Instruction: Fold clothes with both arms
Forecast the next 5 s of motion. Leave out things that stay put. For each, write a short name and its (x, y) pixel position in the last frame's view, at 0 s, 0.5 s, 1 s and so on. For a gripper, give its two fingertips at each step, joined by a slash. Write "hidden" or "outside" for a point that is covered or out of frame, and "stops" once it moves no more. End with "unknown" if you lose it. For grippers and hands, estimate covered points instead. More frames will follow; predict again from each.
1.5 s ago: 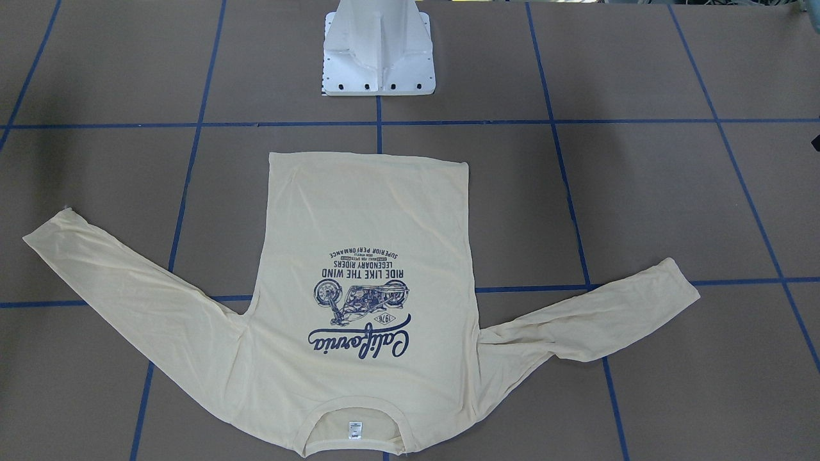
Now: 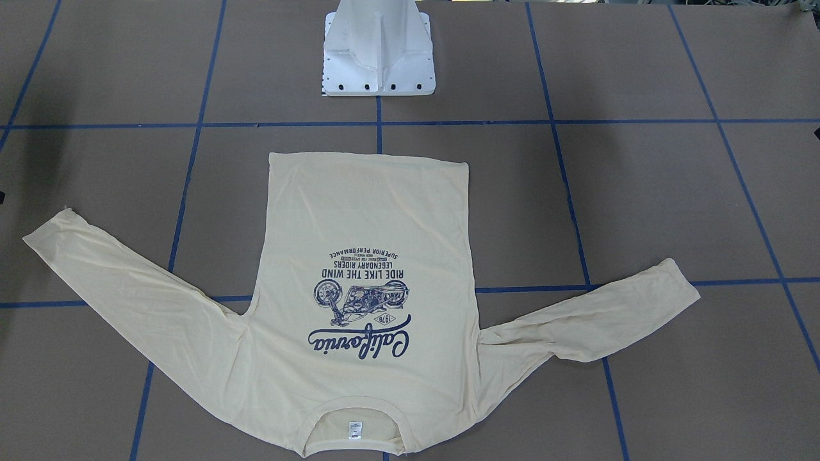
cream long-sleeve printed shirt: (363, 314) (363, 314) (363, 314) (363, 314) (363, 314) (363, 314) (365, 314) (366, 314) (373, 315) (381, 316) (387, 316)
robot's right gripper: (4, 200)/outside (41, 225)/outside (48, 236)/(10, 234) (49, 242)/(14, 240) (47, 238)/(13, 236) (41, 239)/(25, 237) (43, 235)/(42, 235) (115, 239)/(114, 239) (259, 242)/(258, 242) (401, 223)/(400, 224) (485, 254)/(484, 254)

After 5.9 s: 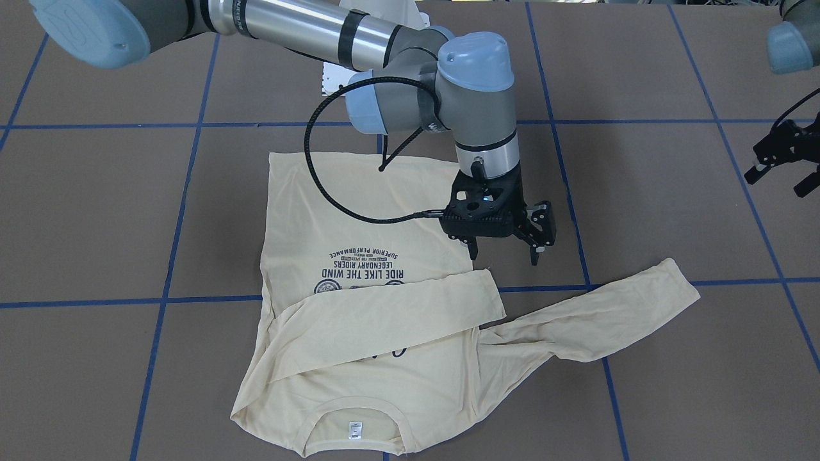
robot's left gripper: (795, 194)/(749, 182) (750, 257)/(708, 250) (732, 284)/(695, 279) (707, 291)/(678, 287) (695, 287)/(672, 283) (698, 289)/(676, 286) (715, 298)/(694, 295) stops
robot's right gripper: (531, 261)/(475, 257) (402, 242)/(355, 235) (296, 234)/(256, 223) (270, 233)/(231, 221) stops

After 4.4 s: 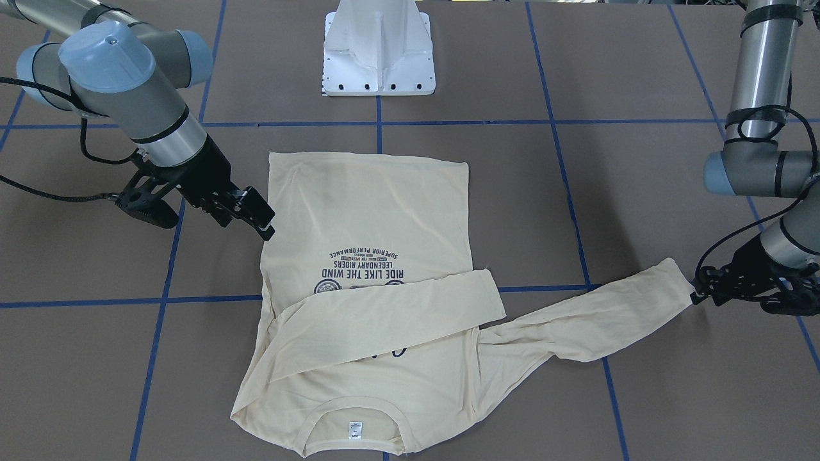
cream long-sleeve printed shirt: (387, 316) (387, 316) (387, 316) (387, 316) (387, 316) (386, 316) (381, 314) (374, 311) (369, 308) stops
robot's left gripper: (713, 303)/(692, 301) (712, 302)/(690, 300) (709, 300)/(688, 298) (705, 298)/(685, 296) (696, 296)/(680, 294) (667, 283)/(666, 283) (582, 266)/(581, 266) (411, 249)/(410, 249) (302, 245)/(301, 245) (273, 261)/(272, 261) (270, 263)/(250, 265)
robot's right gripper: (269, 236)/(230, 224) (269, 237)/(230, 225) (269, 237)/(230, 225) (269, 236)/(230, 224) (270, 236)/(230, 224) (267, 237)/(228, 225) (237, 239)/(198, 226) (187, 243)/(146, 231) (169, 244)/(128, 232) (165, 248)/(124, 235) (166, 239)/(126, 227)

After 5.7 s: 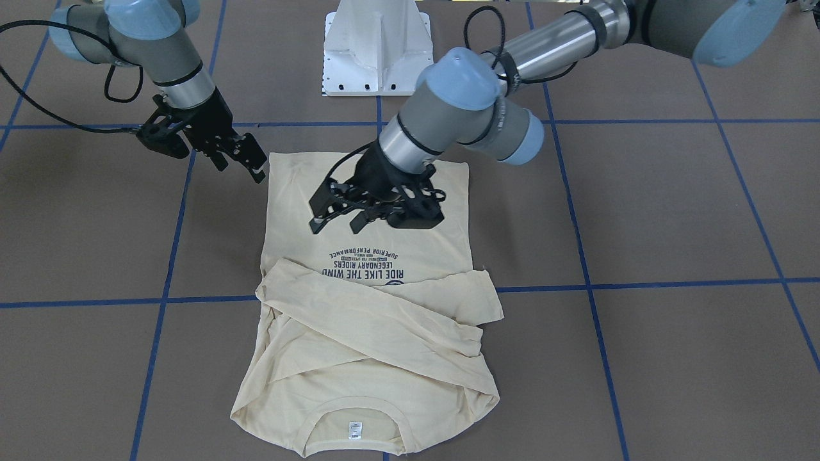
robot's left gripper: (352, 230)/(315, 228) (482, 199)/(448, 188) (536, 186)/(500, 174) (541, 185)/(506, 173) (542, 180)/(506, 168) (543, 179)/(507, 167) (544, 179)/(509, 167) (546, 180)/(511, 168) (541, 178)/(506, 167) (498, 154)/(469, 152) (478, 140)/(443, 140)
robot's right gripper: (261, 180)/(227, 169) (283, 165)/(251, 154) (293, 154)/(266, 142) (293, 155)/(268, 141) (285, 163)/(264, 146) (283, 164)/(265, 148) (281, 166)/(265, 152) (279, 164)/(269, 155) (276, 152)/(275, 152) (277, 143)/(277, 143) (277, 142)/(277, 142)

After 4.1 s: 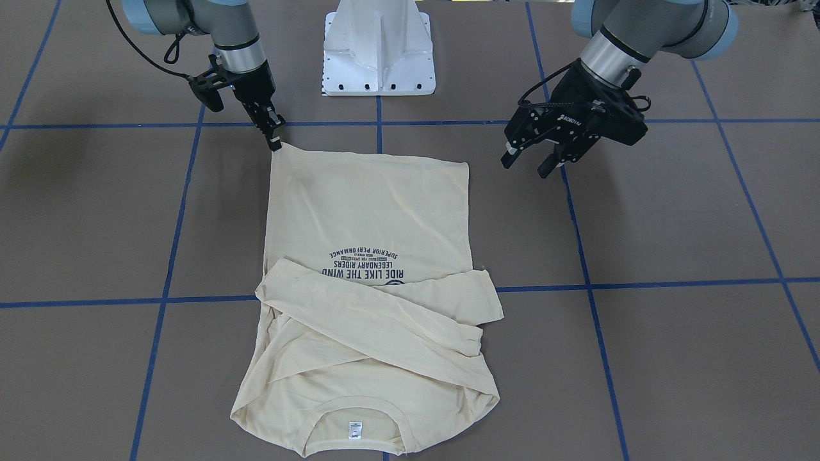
cream long-sleeve printed shirt: (368, 306) (368, 305) (368, 305) (368, 305) (368, 305) (368, 305) (368, 305) (368, 305) (368, 305) (368, 300) (373, 268)
robot's left gripper: (538, 175)/(504, 166) (491, 150)/(461, 149) (473, 140)/(438, 140) (466, 152)/(432, 156) (472, 167)/(443, 172) (472, 169)/(447, 175) (472, 168)/(448, 174) (471, 167)/(449, 172) (464, 165)/(450, 169) (456, 160)/(456, 160) (450, 107)/(449, 107)
robot's right gripper: (276, 150)/(276, 149) (278, 142)/(277, 142) (277, 143)/(276, 142) (276, 144)/(276, 143) (276, 144)/(276, 144) (276, 145)/(276, 145) (276, 145)/(276, 145) (276, 145)/(276, 145) (276, 145)/(276, 145) (275, 146)/(274, 146) (259, 138)/(258, 137)

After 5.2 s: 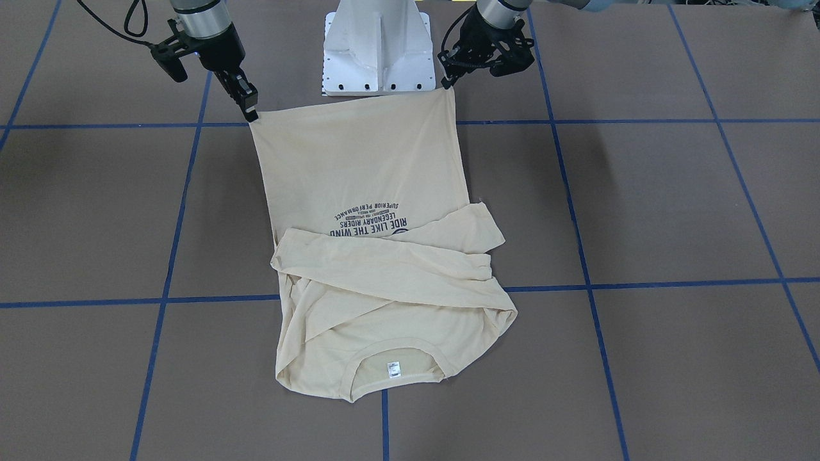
cream long-sleeve printed shirt: (378, 246) (377, 224) (376, 205) (377, 223) (378, 241) (380, 255) (381, 261) (383, 263) stops
robot's left gripper: (445, 88)/(445, 88) (440, 68)/(439, 68) (444, 68)/(444, 68) (445, 72)/(445, 72) (453, 133)/(453, 133) (491, 204)/(491, 204) (499, 249)/(499, 249) (498, 276)/(497, 276) (500, 283)/(500, 283) (504, 288)/(502, 289) (526, 300)/(513, 305)
robot's right gripper: (254, 121)/(253, 121) (261, 73)/(261, 73) (269, 54)/(269, 53) (257, 84)/(256, 83) (267, 162)/(266, 162) (259, 233)/(258, 233) (271, 277)/(270, 277) (279, 310)/(278, 310) (273, 326)/(272, 325) (267, 333)/(265, 331) (278, 344)/(260, 328)

